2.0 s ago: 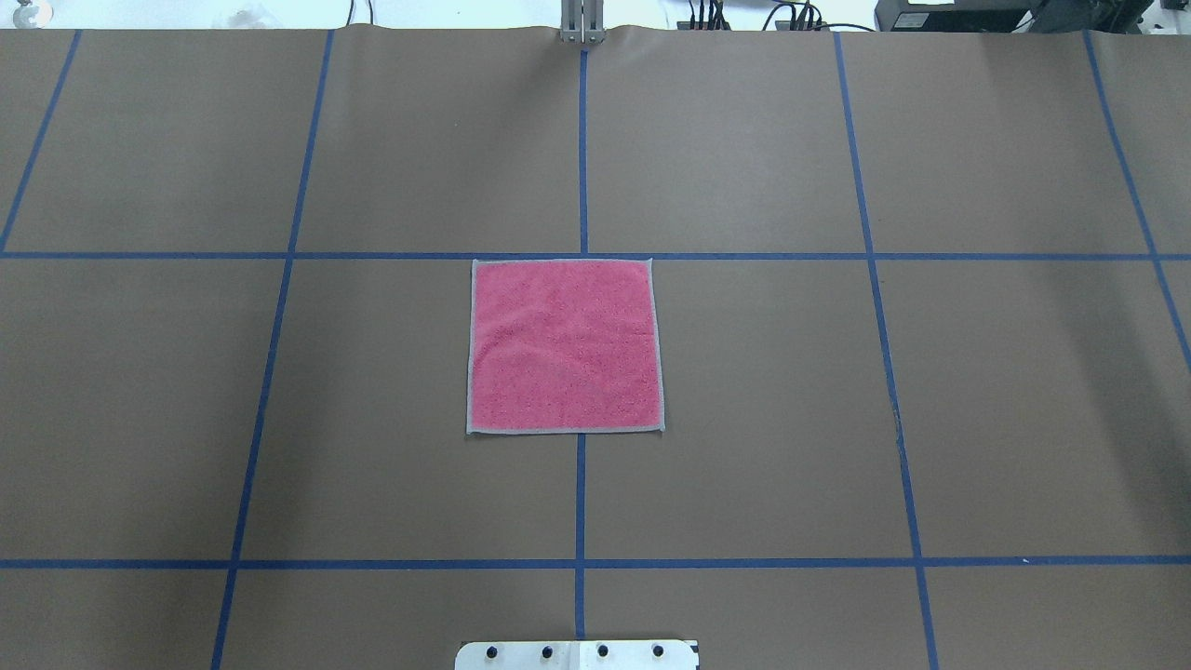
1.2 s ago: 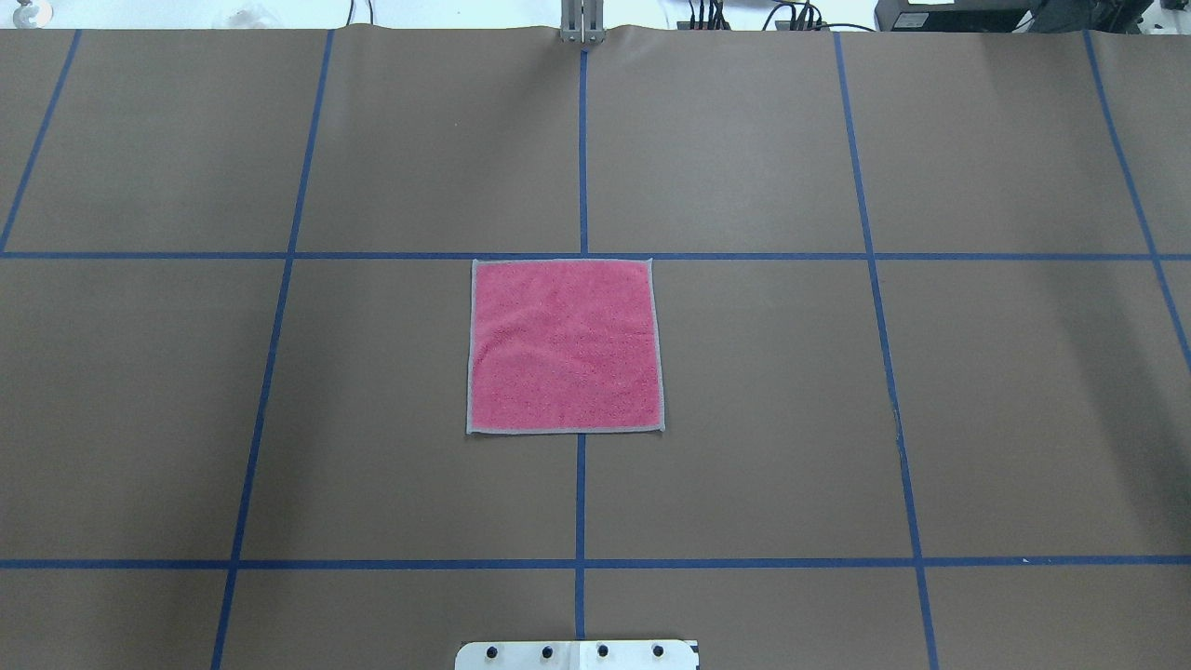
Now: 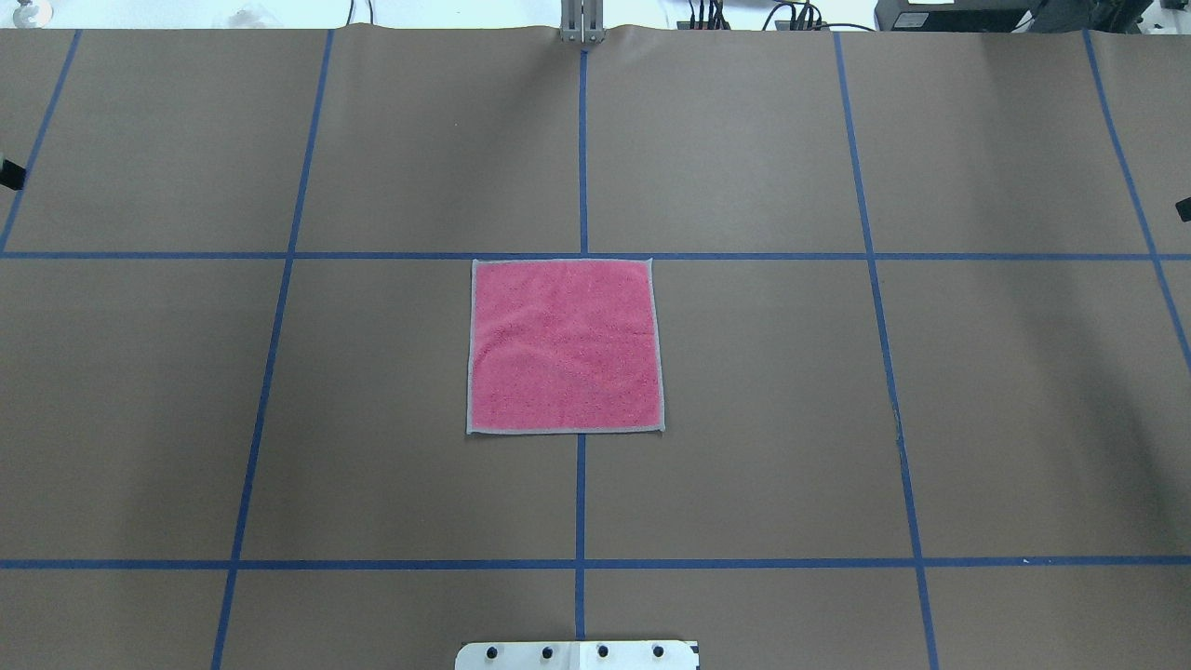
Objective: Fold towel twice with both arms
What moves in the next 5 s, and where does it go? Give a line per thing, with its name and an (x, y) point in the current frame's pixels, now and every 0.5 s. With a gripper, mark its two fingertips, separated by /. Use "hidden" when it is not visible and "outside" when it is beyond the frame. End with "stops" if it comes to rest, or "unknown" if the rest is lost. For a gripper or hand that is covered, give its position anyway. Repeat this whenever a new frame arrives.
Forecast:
robot's left gripper: outside/(22, 187) (165, 250)/(239, 227) (340, 322)/(402, 283) (419, 386)/(474, 346) (448, 415)/(503, 379) (456, 431)/(511, 396) (463, 443)/(513, 412) (474, 439)/(508, 418) (487, 433)/(501, 424) (495, 427)/(495, 427) (503, 422)/(503, 422)
robot's right gripper: outside (1065, 221)/(1126, 220) (919, 249)/(978, 258) (824, 271)/(883, 286) (777, 290)/(833, 307) (771, 291)/(827, 308) (770, 290)/(826, 307) (770, 289)/(826, 306) (772, 290)/(827, 307) (772, 292)/(828, 309) (736, 310)/(793, 330)

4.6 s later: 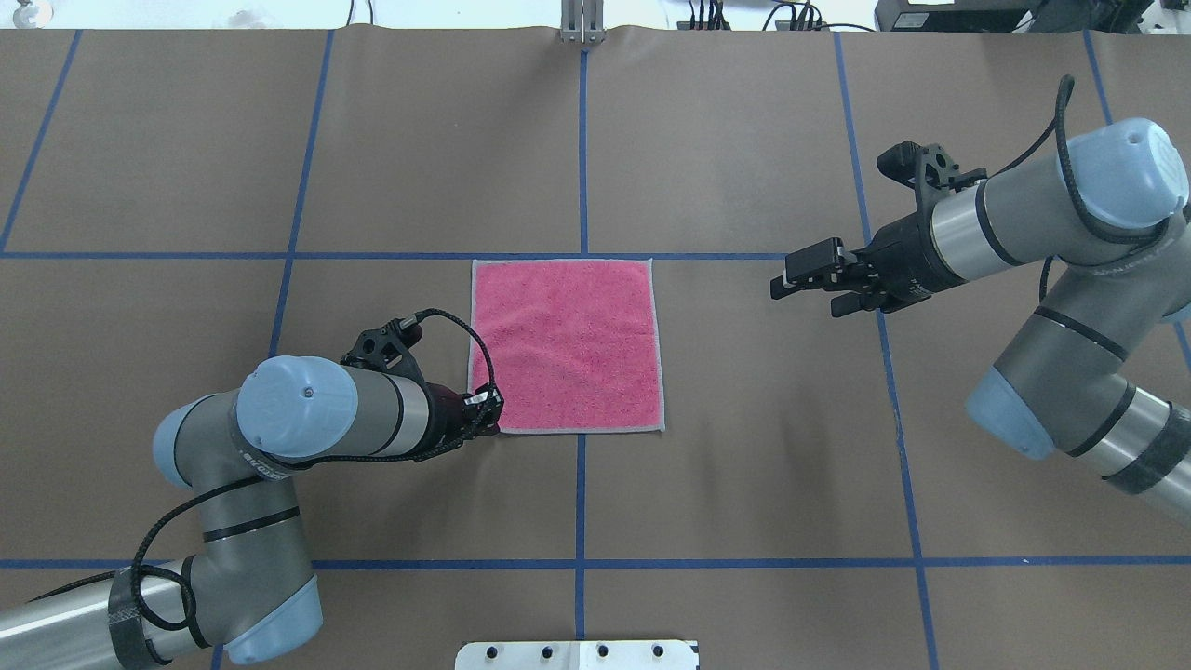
robot's right gripper: (773, 292)/(828, 309) (720, 317)/(777, 338) (653, 350)/(712, 372) (638, 379)/(693, 397) (631, 405)/(678, 418) (630, 407)/(675, 420) stops

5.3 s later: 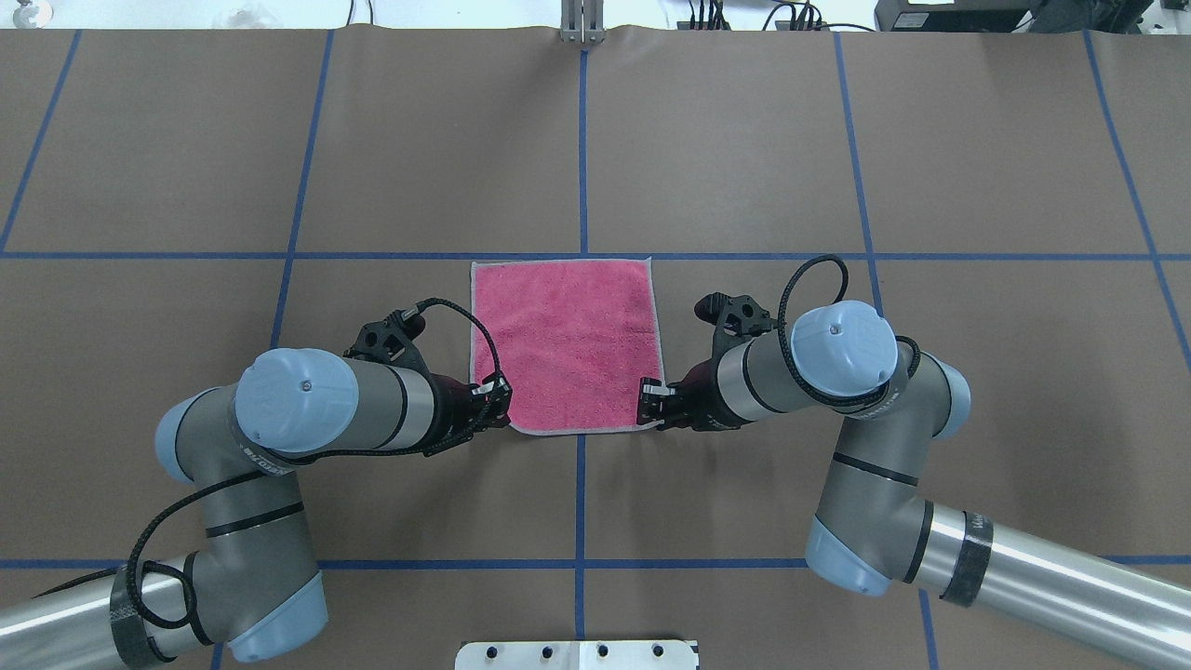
pink and gray towel: (568, 346) (567, 345) (566, 344) (568, 350) (571, 345) (570, 334) (568, 327) (566, 322) stops
robot's left gripper: (505, 419)/(505, 419) (504, 420)/(504, 420) (506, 411)/(506, 411) (506, 411)/(506, 411) (496, 394)/(496, 394) (498, 362)/(498, 362) (493, 330)/(493, 330) (486, 322)/(486, 322) (498, 308)/(498, 308) (491, 295)/(491, 295) (488, 292)/(488, 292)
robot's right gripper: (633, 416)/(666, 424) (647, 419)/(648, 419) (639, 411)/(640, 411) (626, 407)/(626, 408) (629, 399)/(630, 400) (638, 374)/(638, 374) (635, 343)/(635, 343) (636, 323)/(637, 324) (642, 314)/(642, 315) (647, 306)/(648, 307) (654, 293)/(655, 294)

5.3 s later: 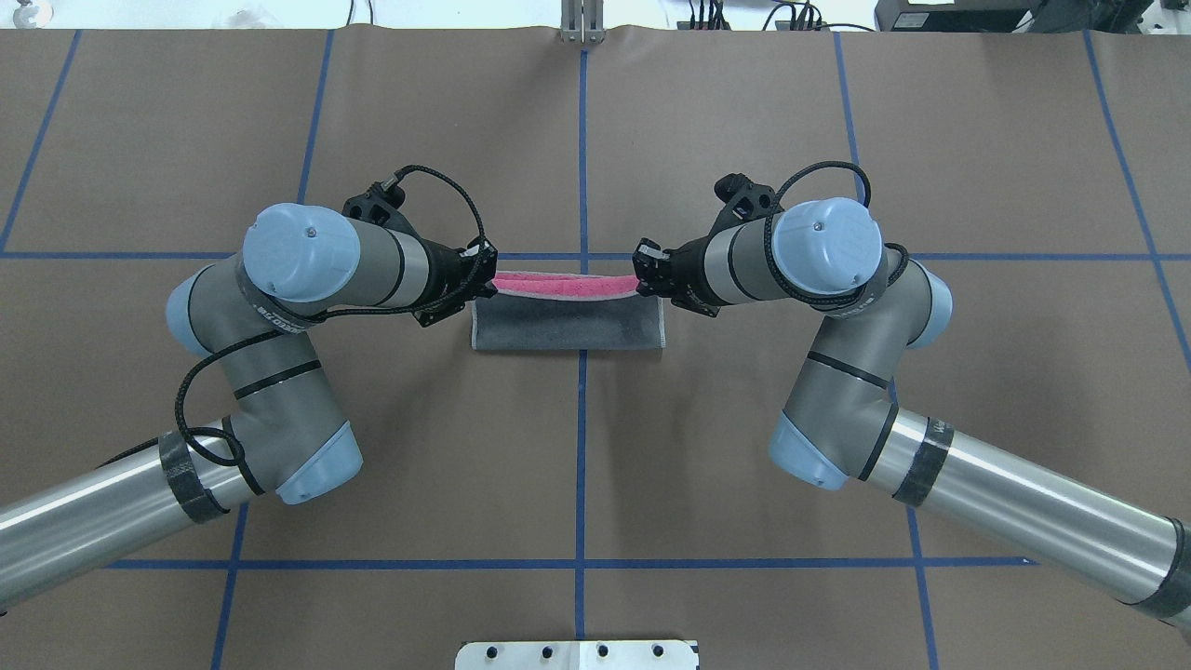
robot's left gripper: (491, 291)/(491, 291) (498, 289)/(498, 289) (499, 289)/(500, 289) (490, 298)/(513, 274) (476, 284)/(520, 236) (436, 222)/(480, 166) (421, 211)/(466, 154) stops
robot's right gripper: (644, 289)/(645, 289) (639, 284)/(640, 284) (639, 280)/(644, 284) (624, 258)/(671, 293) (622, 254)/(674, 292) (624, 277)/(677, 313) (636, 301)/(697, 331) (635, 325)/(694, 350) (636, 333)/(688, 355) (641, 336)/(679, 352) (646, 337)/(673, 348)

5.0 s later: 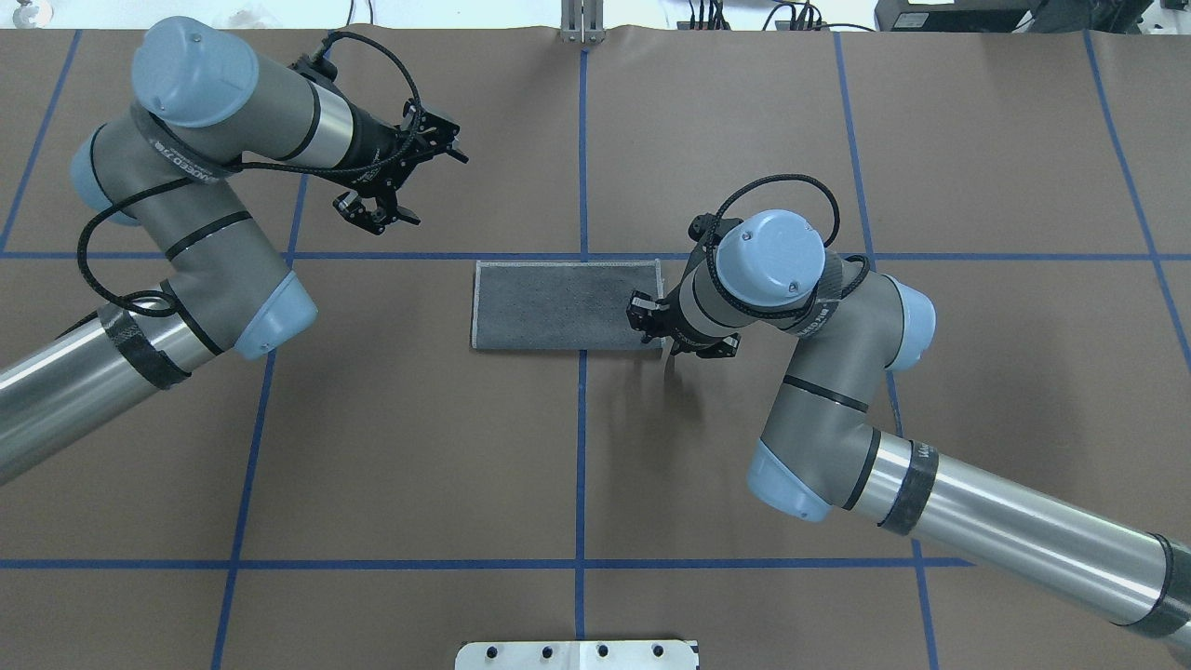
pink and gray towel: (568, 307) (566, 305) (564, 307) (563, 365) (556, 418) (542, 439) (534, 448) stops
robot's left gripper: (418, 218)/(462, 162) (418, 218)/(462, 162) (417, 219)/(461, 163) (413, 221)/(456, 166) (399, 225)/(444, 173) (396, 227)/(441, 175) (395, 226)/(441, 174) (395, 224)/(441, 171) (377, 241)/(419, 182) (422, 325)/(464, 264) (438, 456)/(491, 403)
robot's right gripper: (646, 337)/(673, 348) (660, 337)/(660, 337) (654, 331)/(654, 331) (630, 393)/(630, 393) (553, 495)/(553, 495) (506, 504)/(506, 504) (481, 486)/(504, 497) (460, 404)/(528, 444) (580, 290)/(645, 335) (699, 218)/(758, 260) (723, 207)/(779, 244)

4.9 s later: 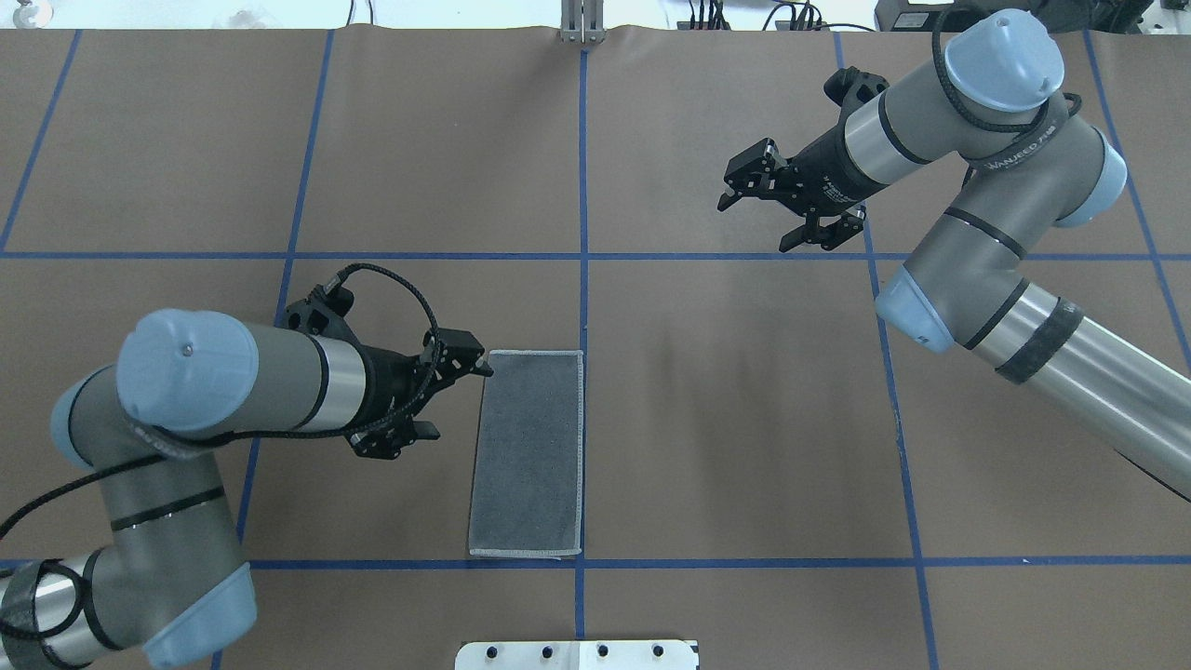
robot's left gripper: (438, 424)/(487, 368) (434, 518)/(498, 479) (449, 539)/(514, 502) (456, 537)/(517, 501) (446, 540)/(505, 504) (455, 538)/(509, 506) stops

